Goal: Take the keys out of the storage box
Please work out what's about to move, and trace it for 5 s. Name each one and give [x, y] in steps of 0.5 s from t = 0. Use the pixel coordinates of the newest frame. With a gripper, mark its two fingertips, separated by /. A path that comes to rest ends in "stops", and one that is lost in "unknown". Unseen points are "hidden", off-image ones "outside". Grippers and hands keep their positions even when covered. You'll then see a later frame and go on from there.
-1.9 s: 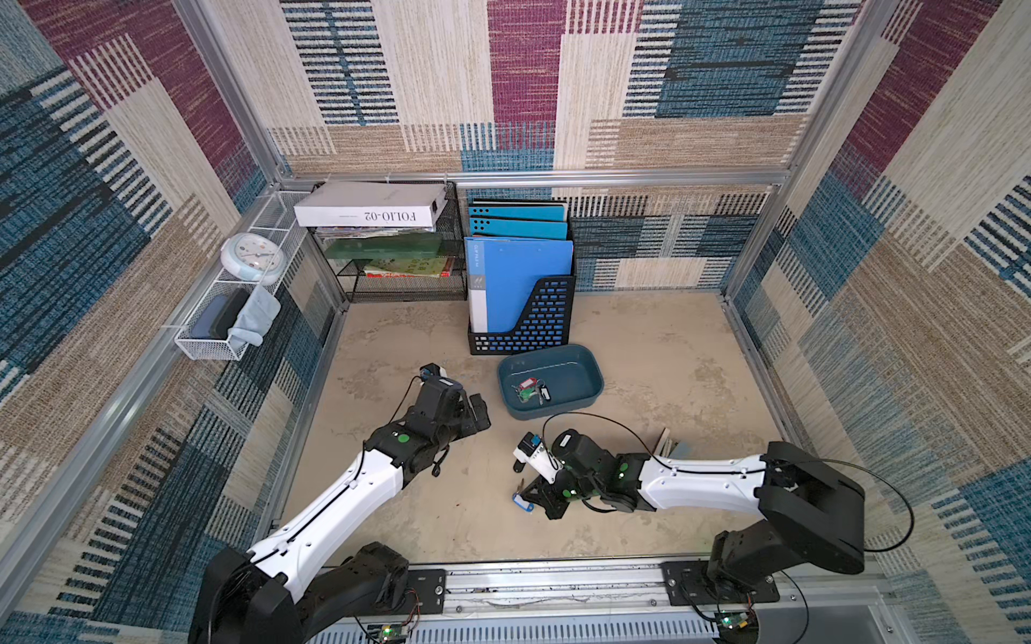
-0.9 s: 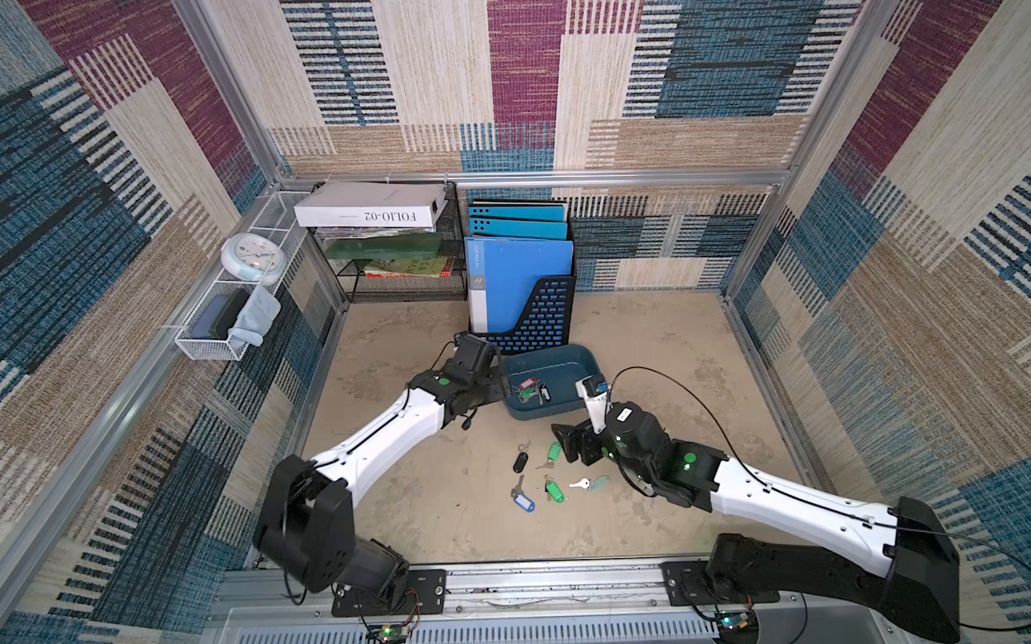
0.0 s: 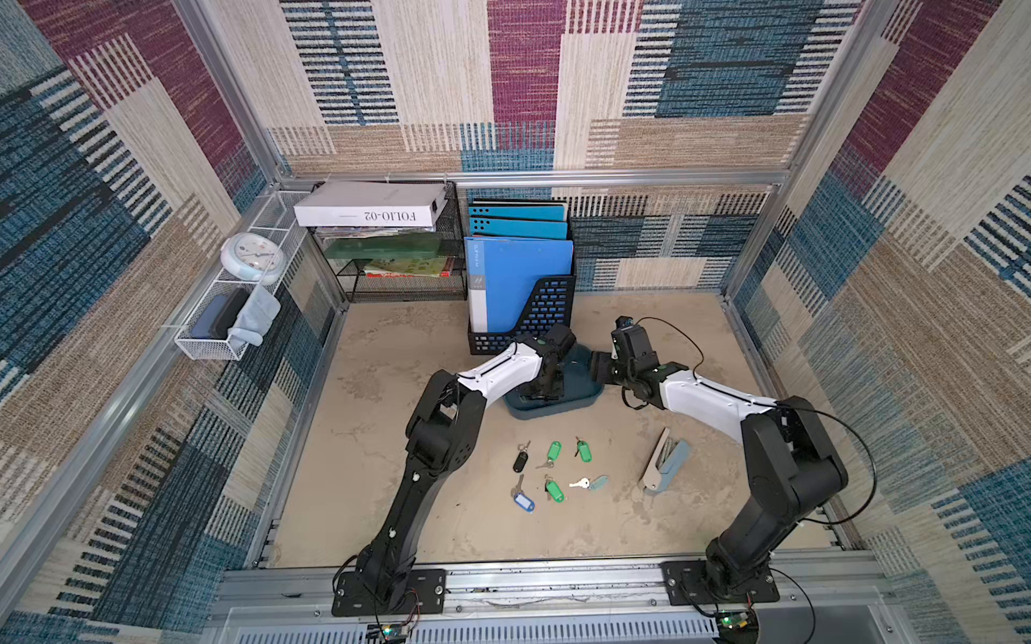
robot's left gripper: [539, 397]/[552, 397] [540, 386]/[542, 386] [528, 383]/[529, 383] [510, 465]/[512, 465] [504, 522]/[506, 522] [513, 537]/[514, 537] [516, 543]/[525, 546] [475, 482]/[522, 487] [470, 410]/[511, 398] [472, 406]/[508, 392] [469, 405]/[504, 391]
robot's right gripper: [589, 362]/[617, 365] [582, 364]/[607, 366] [587, 367]/[613, 369] [598, 375]/[625, 377] [594, 383]/[620, 384] [595, 388]/[622, 389] [596, 388]/[623, 388] [588, 388]/[616, 386] [531, 381]/[566, 374] [539, 389]/[575, 382] [551, 392]/[561, 390]

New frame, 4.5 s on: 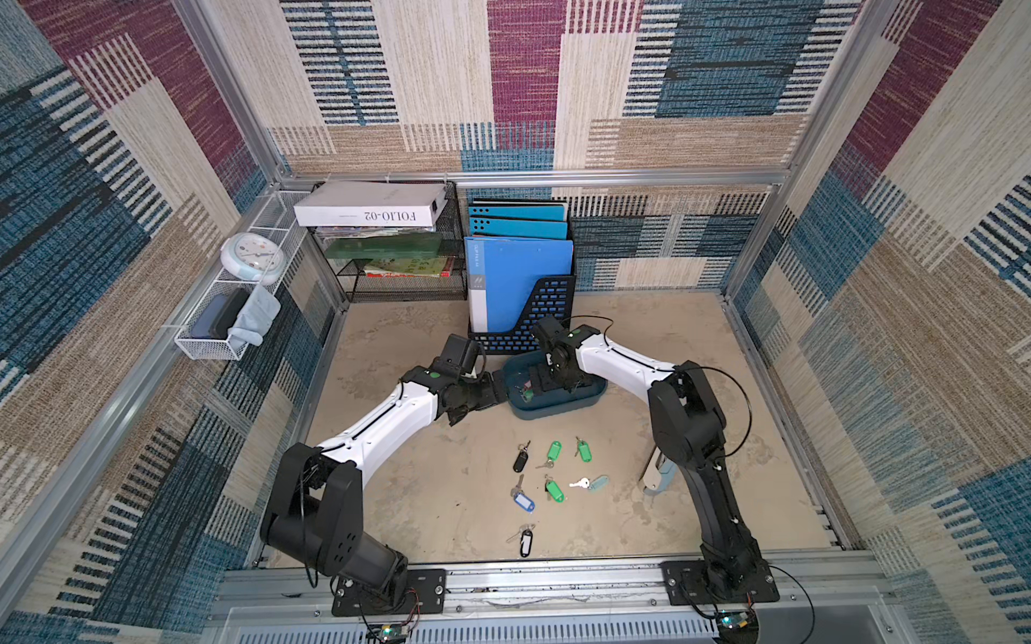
key with green tag: [530, 394] [530, 394] [530, 394] [530, 394] [530, 394] [531, 394] [532, 393] hidden hidden hidden [540, 414]
robot's left gripper: [472, 406]/[508, 392] [469, 405]/[504, 391] [472, 404]/[506, 391] [474, 405]/[508, 391] [484, 401]/[511, 390] [482, 399]/[510, 388] [481, 398]/[508, 387] [480, 397]/[506, 387] [494, 400]/[520, 388] [511, 392]/[513, 391] [511, 388]/[513, 388]
robot's right gripper: [539, 389]/[575, 382] [551, 392]/[561, 390] [539, 386]/[551, 383] [523, 389]/[554, 380] [542, 383]/[542, 383] [512, 389]/[542, 378] [525, 379]/[530, 377] [539, 376]/[540, 375] [532, 384]/[556, 374] [533, 394]/[563, 382] [534, 396]/[563, 386]

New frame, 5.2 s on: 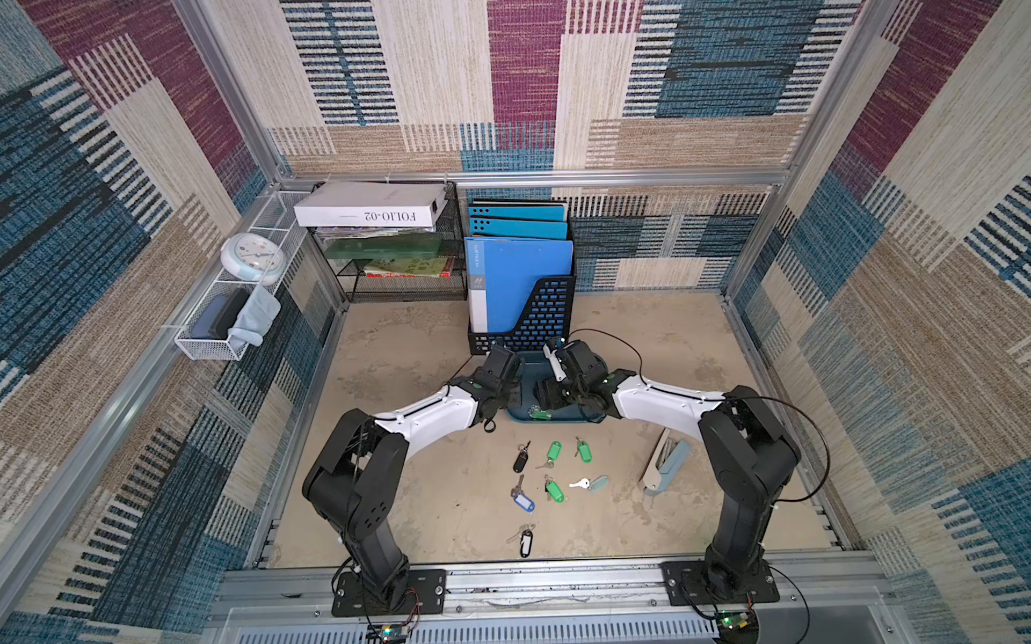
robot's right gripper: [534, 393]/[561, 385] [535, 408]/[562, 400] [535, 409]/[554, 404] [543, 406]/[544, 405] [549, 403]/[551, 402] [555, 446]/[556, 444] [550, 525]/[551, 523] [553, 532]/[554, 530] [542, 509]/[565, 481] [601, 397]/[639, 398] [598, 395]/[602, 395]

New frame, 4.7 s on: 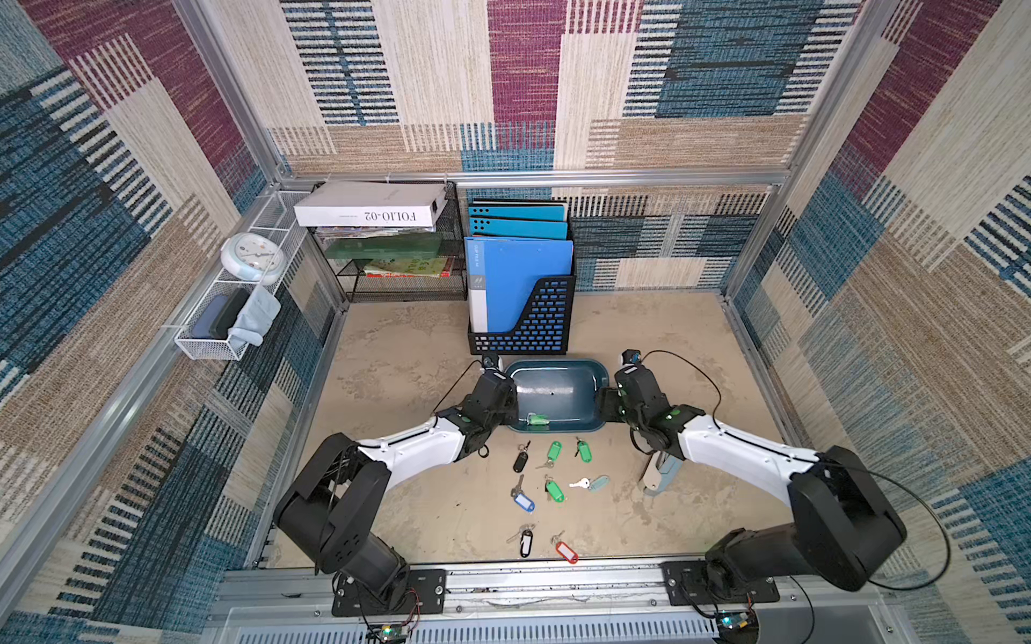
teal storage box: [556, 396] [556, 393] [557, 378] [550, 382] [544, 385] [542, 385] [540, 385] stops
key with green tag: [536, 420] [533, 415] [543, 393] hidden hidden hidden hidden hidden [528, 385] [529, 404] [547, 443]
robot's left gripper: [504, 397]/[506, 397] [497, 388]/[513, 388] [493, 390]/[520, 387] [523, 406]/[543, 405] [509, 407]/[529, 407] [515, 410]/[524, 410] [524, 408]/[525, 408] [525, 395]/[526, 395] [519, 387]/[520, 387] [510, 407]/[511, 408] [526, 439]/[528, 439]
robot's right gripper: [595, 395]/[624, 396] [599, 395]/[602, 395] [606, 378]/[608, 378] [594, 378]/[596, 378] [588, 382]/[591, 382] [585, 384]/[587, 384] [584, 385]/[586, 384] [581, 382]/[584, 381] [578, 379]/[581, 378] [580, 382]/[582, 382] [576, 380]/[599, 377]

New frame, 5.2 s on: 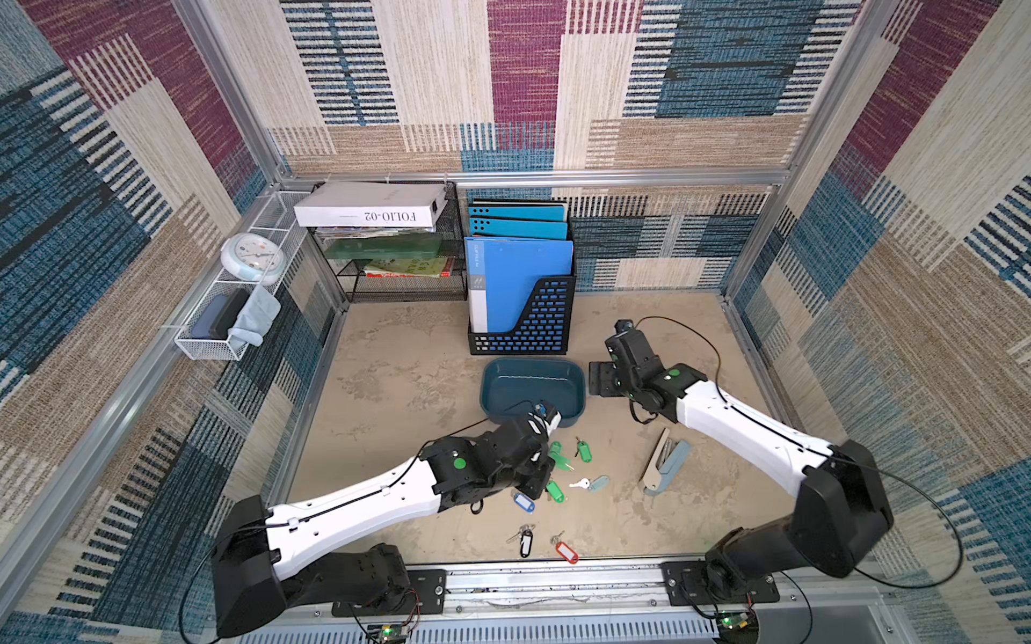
key with green tag: [559, 460] hidden hidden [596, 531] stops
robot's left gripper: [545, 462]/[547, 463] [584, 515]/[585, 516] [585, 528]/[587, 530] [574, 503]/[594, 520] [424, 415]/[474, 410] [353, 424]/[396, 401] [352, 416]/[391, 396] [374, 397]/[414, 386] [375, 396]/[415, 386] [395, 393]/[435, 391] [389, 389]/[429, 385]
robot's right gripper: [592, 374]/[630, 373] [639, 388]/[684, 398] [641, 393]/[684, 403] [646, 394]/[690, 405] [653, 394]/[700, 398] [669, 372]/[714, 376] stops

